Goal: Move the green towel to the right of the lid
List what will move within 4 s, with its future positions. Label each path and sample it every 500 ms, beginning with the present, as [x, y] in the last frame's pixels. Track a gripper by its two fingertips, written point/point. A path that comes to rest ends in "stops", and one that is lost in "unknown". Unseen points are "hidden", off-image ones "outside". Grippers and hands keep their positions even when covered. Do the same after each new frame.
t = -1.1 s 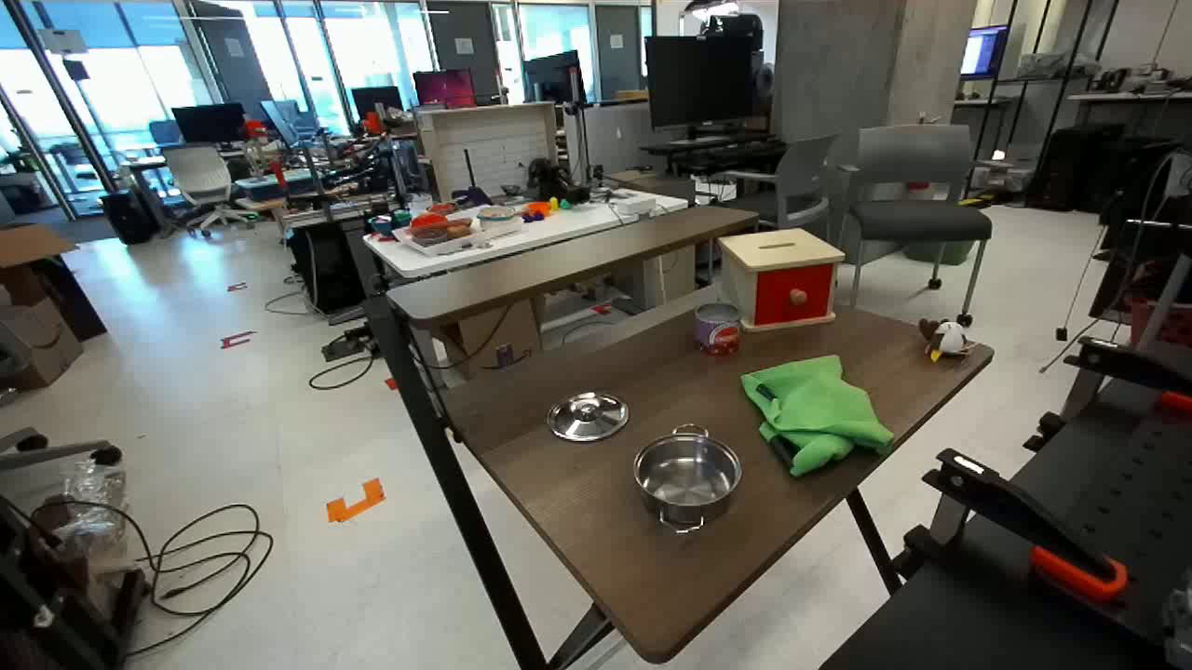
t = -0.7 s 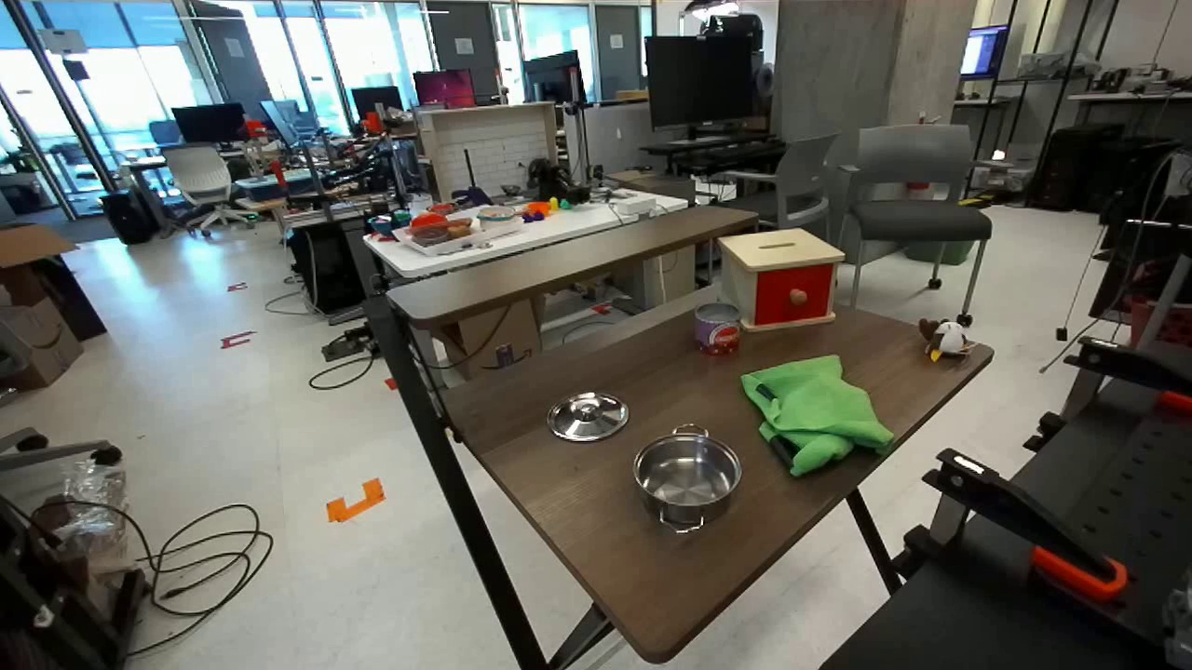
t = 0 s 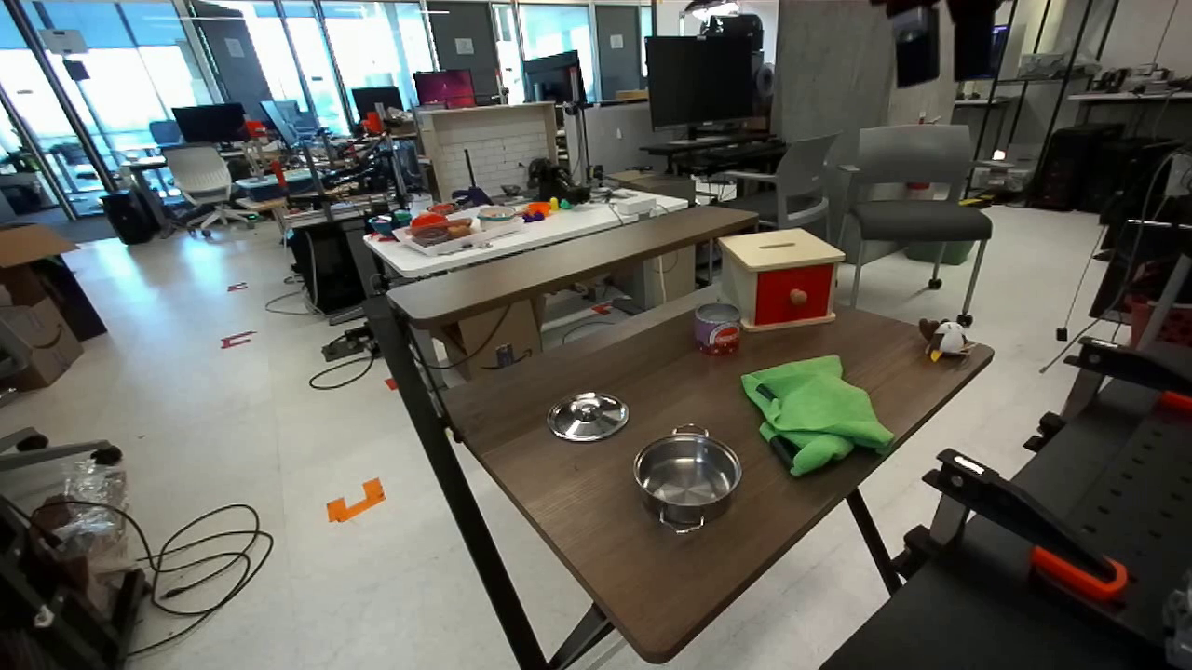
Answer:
green towel: [816, 413] [816, 413] [816, 413] [816, 413] [810, 415] [784, 411] [729, 401] [671, 392] [644, 384]
round steel lid: [589, 417] [589, 417] [589, 417] [589, 417] [589, 417] [589, 417] [589, 417] [575, 417] [565, 417]
gripper: [974, 76]/[923, 83] [891, 204]/[840, 218] [875, 302]/[830, 326] [870, 361]/[833, 394] [867, 392]/[835, 431] [820, 397]/[788, 437] [773, 388]/[736, 426] [713, 373]/[670, 408] [685, 371]/[640, 404]

